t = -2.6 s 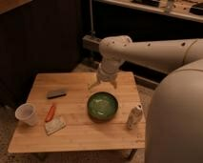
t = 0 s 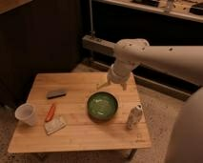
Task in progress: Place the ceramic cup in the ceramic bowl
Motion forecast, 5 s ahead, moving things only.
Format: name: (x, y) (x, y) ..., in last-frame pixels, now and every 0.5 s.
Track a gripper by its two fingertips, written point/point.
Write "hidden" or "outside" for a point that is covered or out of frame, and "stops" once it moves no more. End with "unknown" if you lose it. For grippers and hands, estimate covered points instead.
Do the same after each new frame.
robot's right gripper: (99, 88)/(121, 87) (96, 89)/(118, 87) (75, 101)/(99, 95) (41, 116)/(69, 104) (16, 113)/(46, 100) (26, 111)/(40, 106) (29, 111)/(34, 109) (34, 110)/(38, 108) (36, 108)/(37, 107) (35, 108)/(36, 108) (34, 111)/(36, 110)

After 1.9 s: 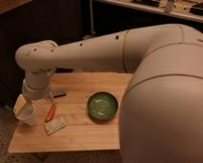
robot's right gripper: (19, 116)/(49, 102) (23, 110)/(40, 103) (24, 112)/(33, 109) (35, 110)/(39, 109) (36, 108)/(37, 108) (35, 109)/(36, 108) (34, 111)/(36, 110) (34, 112)/(39, 110) (25, 114)/(44, 106) (22, 113)/(43, 105) (20, 112)/(40, 104)

